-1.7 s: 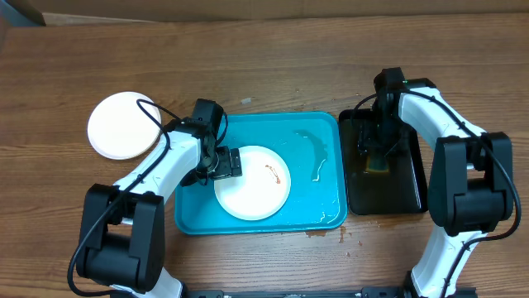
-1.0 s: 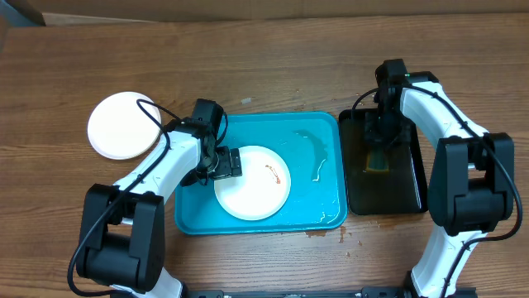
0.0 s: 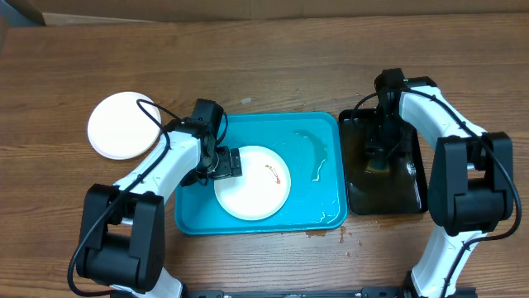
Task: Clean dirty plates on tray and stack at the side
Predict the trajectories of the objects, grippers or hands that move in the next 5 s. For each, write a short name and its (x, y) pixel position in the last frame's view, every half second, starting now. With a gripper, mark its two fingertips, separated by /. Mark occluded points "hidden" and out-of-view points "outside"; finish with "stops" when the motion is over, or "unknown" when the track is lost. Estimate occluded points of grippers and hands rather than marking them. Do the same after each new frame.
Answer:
green and yellow sponge: (378, 157) (378, 157) (378, 157) (378, 157) (378, 157) (378, 157) (378, 157) (378, 158) (377, 156) (381, 147) (392, 140)
robot's left gripper: (196, 178)/(232, 171) (196, 178)/(232, 171) (196, 178)/(232, 171) (196, 178)/(232, 171) (196, 178)/(232, 171) (196, 178)/(232, 171) (196, 178)/(232, 171) (196, 178)/(232, 171) (205, 178)/(230, 173) (214, 176)/(224, 173) (215, 176)/(223, 173)
robot's right gripper: (372, 155)/(387, 158) (378, 155)/(381, 155) (379, 156)/(382, 156) (379, 156)/(382, 157) (379, 156)/(382, 157) (379, 156)/(382, 157) (377, 156)/(384, 157) (377, 156)/(384, 157) (379, 156)/(379, 156) (383, 143)/(383, 143) (393, 137)/(394, 137)

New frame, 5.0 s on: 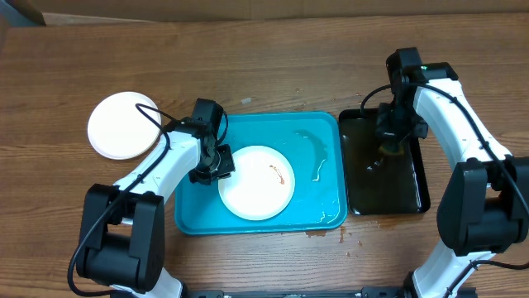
white plate: (256, 183) (258, 179) (259, 176) (260, 174) (260, 174) (260, 173) (260, 172) (260, 172) (259, 168) stops
green and yellow sponge: (392, 140) (349, 149) (307, 158) (280, 166) (275, 170) (272, 168) (271, 158) (270, 148) (250, 147) (337, 114) (377, 134)
robot's right gripper: (393, 137)/(394, 137) (317, 133)/(317, 133) (283, 148)/(283, 148) (280, 160)/(280, 160) (273, 165)/(273, 165) (263, 149)/(263, 149) (272, 141)/(272, 141) (270, 146)/(270, 146) (244, 151)/(244, 151) (337, 104)/(337, 104) (391, 144)/(391, 144)

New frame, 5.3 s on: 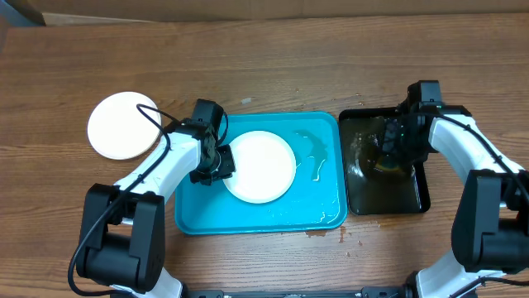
white plate: (259, 166) (262, 147) (266, 127) (310, 124) (354, 122) (376, 121) (317, 111) (177, 100) (85, 122) (79, 129) (115, 116)
robot's left gripper: (216, 176)/(225, 173) (219, 175)/(219, 175) (228, 129)/(228, 129) (298, 103)/(298, 103) (357, 117)/(357, 117) (354, 111)/(354, 111) (287, 101)/(287, 101) (128, 113)/(128, 113) (37, 156)/(37, 156) (48, 169)/(48, 169) (97, 135)/(97, 135)
robot's right gripper: (382, 149)/(397, 153) (402, 107)/(436, 120) (429, 107)/(464, 129) stops

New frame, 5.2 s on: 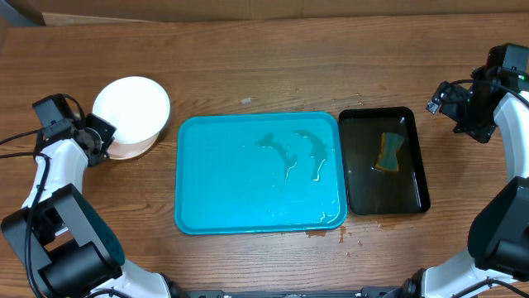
white plate: (131, 110) (125, 120) stops
robot's left gripper: (102, 136)/(102, 136) (97, 147)/(97, 147) (86, 162)/(103, 137) (111, 137)/(132, 112) (106, 140)/(129, 114) stops
robot's right gripper: (429, 107)/(464, 129) (429, 107)/(464, 129) (429, 107)/(464, 129) (429, 107)/(464, 129) (429, 107)/(464, 129) (439, 76)/(484, 96) (467, 149)/outside (436, 167)/(498, 157) (390, 165)/(435, 160) (383, 170)/(426, 164) (382, 170)/(426, 164)

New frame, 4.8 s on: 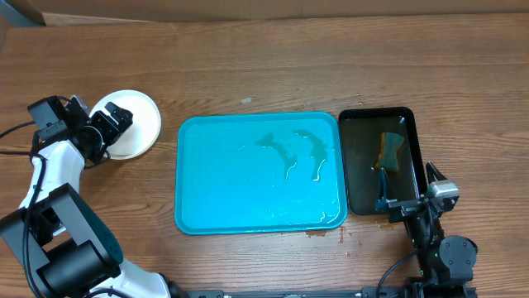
robot's left gripper: (106, 140)/(128, 114) (106, 140)/(129, 114) (129, 98)/(164, 81) (110, 106)/(162, 97) (101, 157)/(156, 149) (91, 176)/(147, 175) (122, 166)/(164, 163) (141, 179)/(178, 169) (141, 179)/(184, 174) stops

